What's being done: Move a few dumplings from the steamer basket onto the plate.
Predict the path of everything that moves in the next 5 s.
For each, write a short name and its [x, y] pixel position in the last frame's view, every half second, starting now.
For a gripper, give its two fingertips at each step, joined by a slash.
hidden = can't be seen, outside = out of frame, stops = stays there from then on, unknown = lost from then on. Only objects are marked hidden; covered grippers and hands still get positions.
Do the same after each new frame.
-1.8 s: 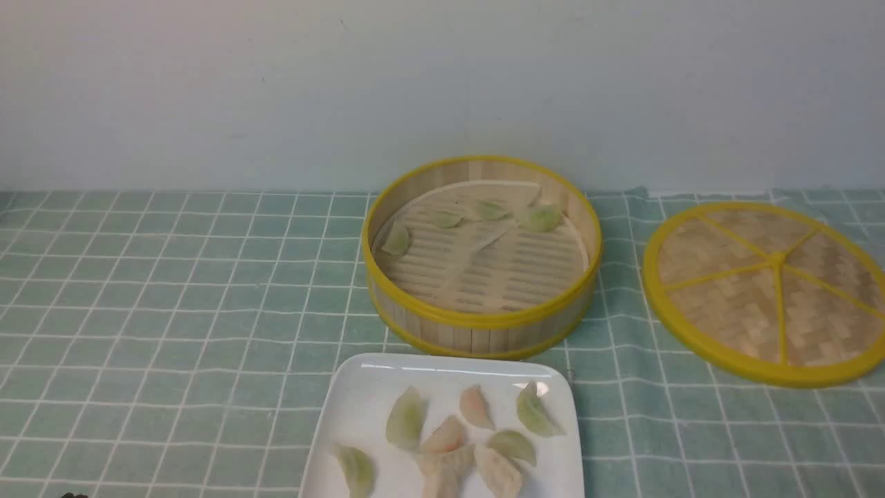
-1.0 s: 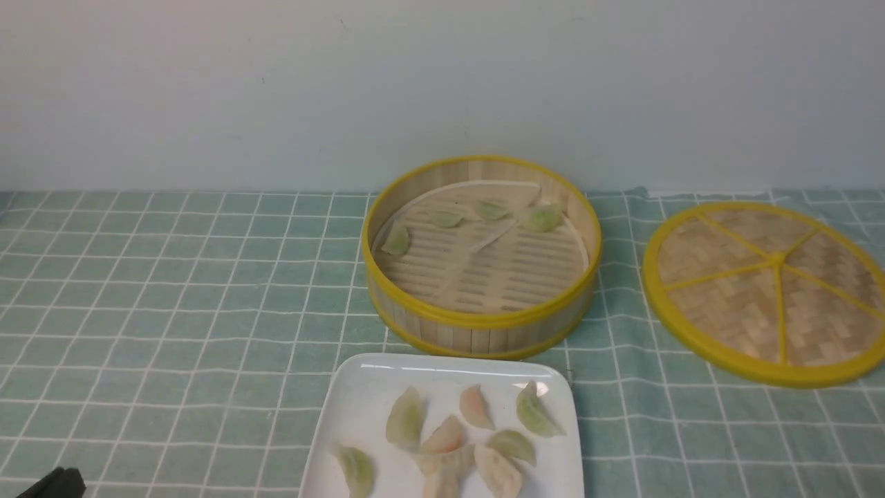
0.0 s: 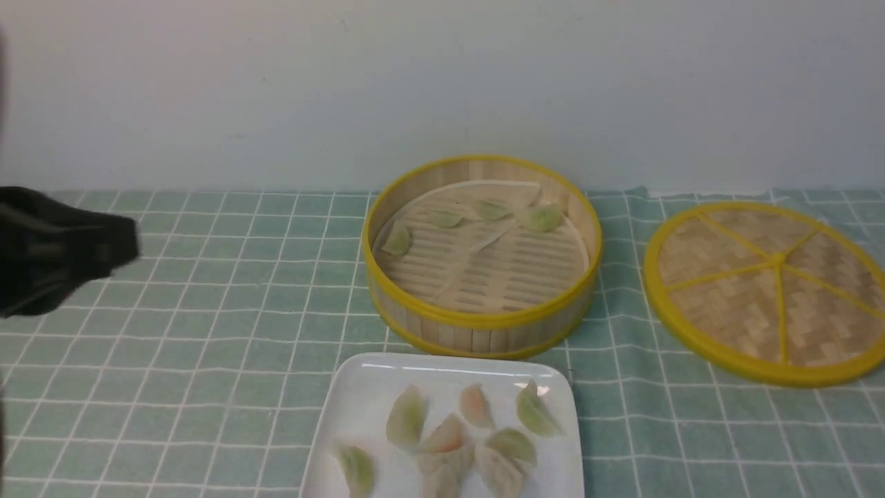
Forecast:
green dumpling: [397, 239] [397, 239] [397, 239] [393, 241] hidden hidden [372, 465] [397, 491] stops
robot's left gripper: [130, 238]/[130, 238] [310, 247]/[310, 247] [389, 210]/[394, 213] [391, 230]/[422, 247] [402, 249]/[416, 258] [383, 168]/[401, 177] [391, 455]/[409, 468] [384, 447]/[419, 470] [251, 335]/[251, 335] [181, 334]/[181, 334] [152, 328]/[152, 328]
robot's right gripper: outside outside outside outside outside outside outside [819, 300]/[819, 300] [579, 197]/[585, 194] [511, 233]/[535, 204] [511, 220]/[532, 189]

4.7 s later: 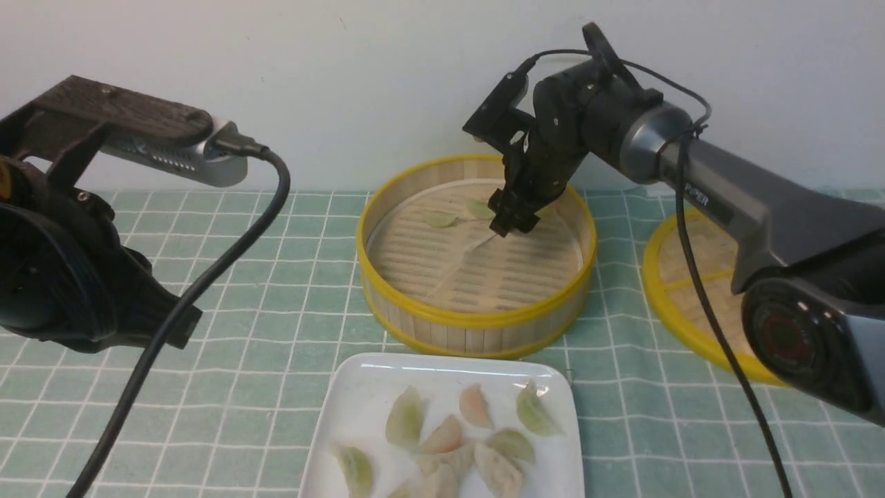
green dumpling: hidden hidden [526, 109] [520, 231] [498, 427] [480, 417] stops
robot's left gripper: [156, 328]/[156, 328] [148, 327]/[148, 327] [146, 328]/[146, 328] [149, 329]/[149, 329] [196, 343]/[196, 343] [197, 343]/[197, 343] [203, 344]/[203, 344] [243, 314]/[243, 314] [106, 292]/[106, 292] outside outside
robot's right gripper: [507, 225]/[530, 195] [515, 218]/[533, 194] [504, 157]/[531, 138] [488, 210]/[522, 190] [460, 437]/[494, 418] [443, 391]/[487, 368] [857, 88]/[857, 88] outside outside stops

